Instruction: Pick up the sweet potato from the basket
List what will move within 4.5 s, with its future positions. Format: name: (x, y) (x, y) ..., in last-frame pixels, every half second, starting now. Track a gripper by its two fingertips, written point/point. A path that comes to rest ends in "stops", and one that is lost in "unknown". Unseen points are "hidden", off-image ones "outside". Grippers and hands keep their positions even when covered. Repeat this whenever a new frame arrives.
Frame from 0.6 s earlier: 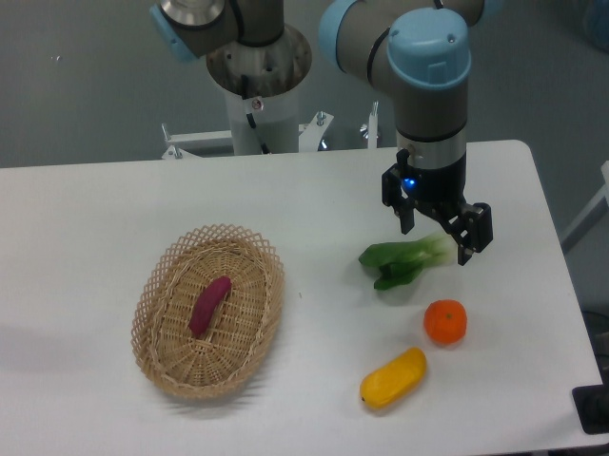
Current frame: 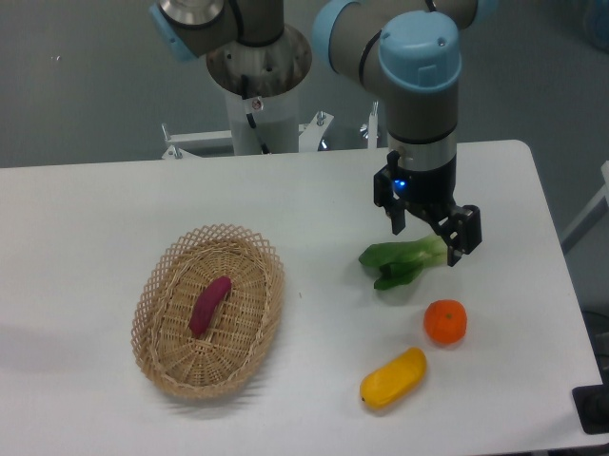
purple sweet potato: (209, 305) (209, 305) (209, 305) (209, 305) (209, 305) (227, 306) (253, 307) (294, 304) (429, 262) (480, 239)
gripper: (455, 259)/(403, 231) (391, 272)/(338, 248) (271, 289)/(222, 268) (226, 309)/(183, 286) (226, 314)/(184, 291) (218, 316)/(195, 303) (213, 315)/(207, 312) (292, 310)/(285, 306) (447, 260)/(439, 255) (486, 241)/(478, 236)

